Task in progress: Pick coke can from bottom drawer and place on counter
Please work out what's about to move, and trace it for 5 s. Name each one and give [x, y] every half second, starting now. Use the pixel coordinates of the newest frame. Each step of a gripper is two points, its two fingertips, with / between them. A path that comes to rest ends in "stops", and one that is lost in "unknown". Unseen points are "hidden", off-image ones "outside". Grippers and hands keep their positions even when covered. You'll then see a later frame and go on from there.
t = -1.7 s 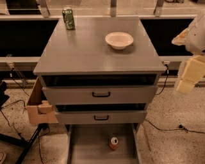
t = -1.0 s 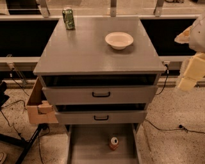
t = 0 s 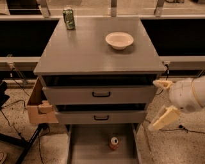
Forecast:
robot gripper: [153, 82]/[150, 129] [153, 87]/[146, 131] [152, 91]/[142, 132] [148, 100]/[138, 137] [145, 108]/[135, 142] [141, 115]/[132, 146] [137, 119]/[130, 150] [132, 123]/[127, 152] [128, 125]/[123, 153] [124, 127]/[119, 154] [119, 129]/[115, 156]

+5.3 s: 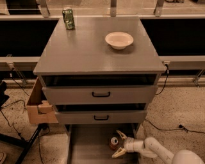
red coke can: [114, 143] [113, 145] [116, 146] [122, 147] [128, 148] [135, 139] [144, 121] [154, 99] [161, 85] [164, 73] [160, 63]
robot gripper: [117, 131]/[112, 157] [113, 137]/[110, 152] [115, 139]/[113, 151] [122, 139]/[119, 151] [128, 139]/[125, 152] [136, 129]/[132, 142] [145, 111]/[140, 124] [155, 89]/[149, 100] [162, 75]/[156, 85] [165, 63]/[157, 72] [160, 53]/[152, 61]

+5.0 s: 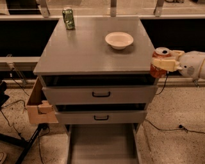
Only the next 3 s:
red coke can: [160, 63] [155, 56] [151, 53] [149, 52] [148, 51] stops
robot gripper: [160, 53]/[152, 61] [156, 47]/[147, 54] [152, 44]/[143, 51] [151, 44]/[141, 50] [154, 43]/[139, 52] [158, 42]/[136, 55] [163, 41]/[134, 58]

